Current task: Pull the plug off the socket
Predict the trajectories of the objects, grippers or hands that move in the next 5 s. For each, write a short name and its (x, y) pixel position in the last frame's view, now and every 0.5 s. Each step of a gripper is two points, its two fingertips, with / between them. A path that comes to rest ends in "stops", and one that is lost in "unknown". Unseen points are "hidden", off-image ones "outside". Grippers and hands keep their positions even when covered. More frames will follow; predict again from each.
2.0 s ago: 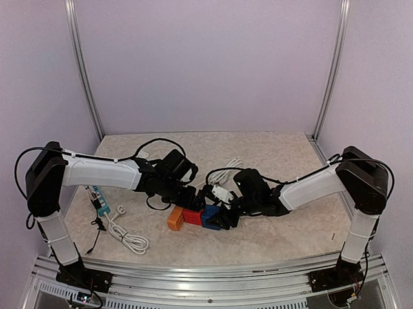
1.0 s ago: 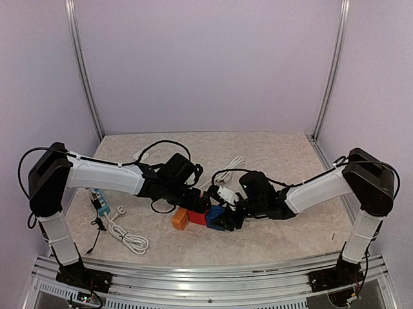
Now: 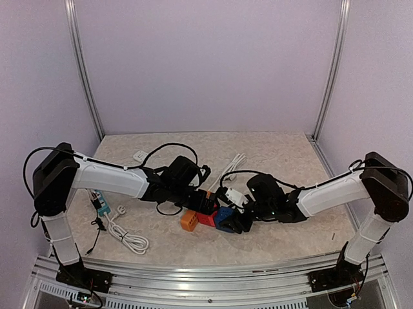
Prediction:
blue cube socket adapter: (225, 219) (223, 216) (229, 218) (229, 218) (227, 216) (217, 207) (206, 214) (201, 214) (203, 210) (205, 203) (207, 182)
red cube socket adapter: (207, 215) (205, 212) (203, 209) (195, 209) (189, 209) (192, 208) (194, 206) (195, 205) (198, 200) stops
orange power strip: (197, 211) (195, 209) (192, 204) (183, 204) (176, 204) (178, 208) (180, 207) (182, 206) (185, 202) stops
robot's left gripper: (194, 201)/(216, 207) (192, 199)/(214, 205) (190, 195)/(212, 202) (184, 192)/(207, 200) (174, 194)/(197, 202) (176, 198)/(200, 199) (178, 198)/(203, 195) (178, 197)/(202, 195) (181, 197)/(206, 195) (170, 173)/(194, 169) (172, 175)/(192, 191)
robot's right gripper: (220, 223)/(227, 210) (217, 222)/(223, 209) (224, 223)/(230, 209) (223, 222)/(229, 207) (223, 222)/(230, 209) (211, 210)/(219, 199) (199, 216)/(207, 207) (195, 213)/(203, 206) (197, 208)/(205, 203) (201, 203)/(209, 198) (204, 180)/(211, 177)

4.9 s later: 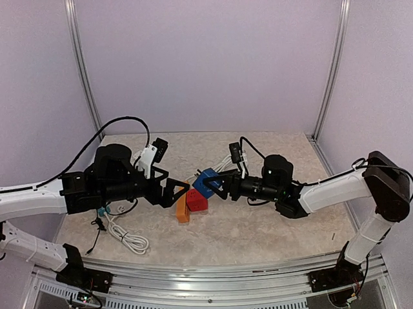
blue cube socket adapter: (207, 183) (207, 177) (206, 183) (205, 185) (185, 169) (140, 158) (136, 163) (133, 168) hidden (133, 169) (133, 169)
robot's left gripper: (168, 174)/(188, 186) (185, 178)/(204, 202) (193, 176)/(212, 199) (193, 176)/(210, 195) (173, 165)/(192, 178) (127, 160)/(146, 159) (124, 166)/(140, 164) (121, 163)/(142, 160) (155, 182)/(178, 186) (169, 200)/(187, 203) (177, 205)/(188, 207)
robot's right gripper: (204, 180)/(212, 177) (205, 173)/(210, 173) (203, 181)/(208, 182) (203, 180)/(208, 182) (213, 171)/(221, 174) (225, 171)/(236, 172) (232, 179)/(244, 179) (233, 182)/(246, 180) (225, 184)/(240, 178) (220, 198)/(233, 187) (217, 203)/(228, 189)

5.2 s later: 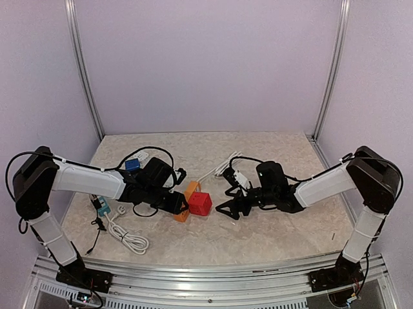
red cube socket adapter: (200, 203) (202, 207) (203, 207) (206, 207) (213, 208) (220, 208) (238, 197) (266, 175) (268, 178) (263, 178) (251, 177)
orange power strip: (187, 201) (191, 203) (191, 203) (195, 203) (201, 203) (202, 200) (203, 186) (229, 176) (250, 185) (259, 189) (262, 190)
robot's left gripper: (179, 205)/(188, 207) (183, 208)/(190, 211) (184, 207)/(191, 210) (185, 207)/(192, 209) (194, 208)/(201, 210) (190, 200)/(197, 201) (191, 188)/(198, 188) (233, 179)/(239, 179) (237, 194)/(252, 194) (201, 170)/(219, 175) (209, 180)/(228, 205)
robot's right gripper: (217, 209)/(226, 194) (208, 217)/(217, 200) (200, 216)/(209, 199) (202, 214)/(209, 201) (212, 216)/(220, 203) (212, 217)/(221, 205) (228, 196)/(239, 184) (260, 179)/(273, 170) (260, 181)/(273, 173) (257, 177)/(269, 172) (246, 174)/(252, 172)

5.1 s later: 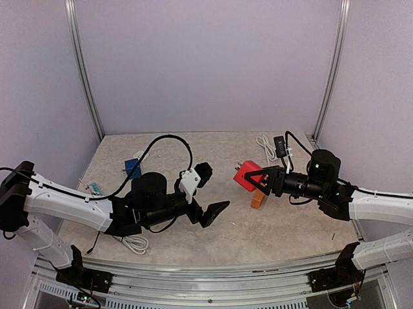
red cube socket adapter: (249, 176) (251, 180) (251, 180) (250, 180) (220, 172) (185, 157) (163, 144) (164, 147) (164, 151) stops
robot's left gripper: (209, 178)/(229, 203) (234, 178)/(255, 205) (236, 174)/(255, 195) (237, 176)/(252, 192) (215, 171)/(231, 183) (156, 151)/(171, 154) (154, 141)/(168, 142) (158, 150)/(170, 151) (154, 150)/(170, 150) (143, 125)/(166, 123) (117, 138)/(140, 135)
robot's right gripper: (246, 175)/(252, 173) (246, 178)/(250, 178) (246, 179)/(249, 178) (244, 179)/(248, 179) (245, 178)/(254, 177) (249, 178)/(260, 176) (251, 183)/(262, 180) (251, 188)/(262, 183) (245, 198)/(258, 193) (222, 200)/(234, 193) (166, 226)/(176, 217)

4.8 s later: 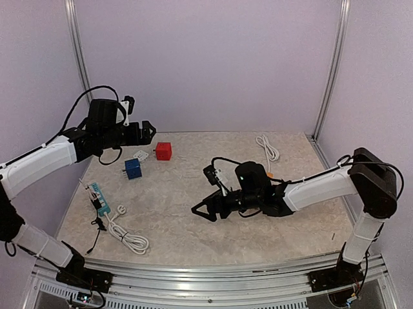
teal power strip with white cord: (99, 200) (99, 200) (99, 200) (104, 203) (121, 204) (146, 201) (175, 196) (187, 198) stops
white charger plug with cable: (92, 196) (92, 196) (92, 196) (98, 199) (117, 199) (143, 196) (172, 190) (184, 192) stops
black adapter plug with cable: (97, 204) (97, 204) (97, 204) (104, 207) (126, 206) (156, 200) (186, 194) (198, 197) stops
robot's left gripper: (132, 132)/(155, 130) (105, 146)/(128, 141) (102, 152)/(125, 147) (103, 153)/(126, 148) (111, 154)/(134, 150) (119, 156)/(142, 153) (132, 170)/(154, 171) (148, 188)/(167, 194) (166, 193)/(184, 202) (175, 188)/(190, 195) (180, 191)/(191, 195)
robot's right gripper: (192, 211)/(203, 203) (146, 240)/(155, 230) (136, 251)/(146, 240) (148, 241)/(150, 239) (188, 227)/(190, 226) (220, 221)/(222, 220) (248, 218)/(250, 217) (260, 225)/(262, 224) (256, 231)/(258, 230) (252, 221)/(262, 214) (239, 208)/(249, 199)

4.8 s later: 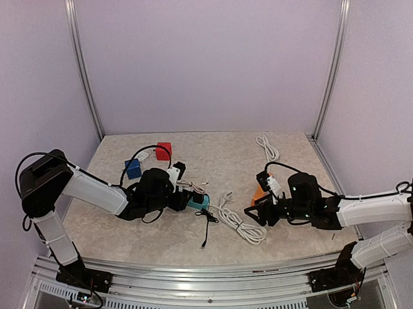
white charger plug with cable: (187, 192) (186, 192) (186, 194) (187, 194) (185, 193) (183, 186) (158, 162) (128, 173) (110, 185) (114, 191) (114, 191)
robot's left gripper: (179, 188)/(192, 194) (180, 192)/(189, 196) (180, 194)/(189, 199) (181, 195)/(190, 200) (179, 196)/(188, 202) (182, 183)/(191, 188) (155, 164)/(165, 165) (106, 167)/(115, 162) (104, 194)/(113, 188) (107, 198)/(118, 190) (116, 184)/(136, 174)
robot's right gripper: (245, 211)/(255, 203) (222, 203)/(231, 193) (201, 206)/(208, 195) (195, 206)/(200, 198) (193, 207)/(196, 202) stops

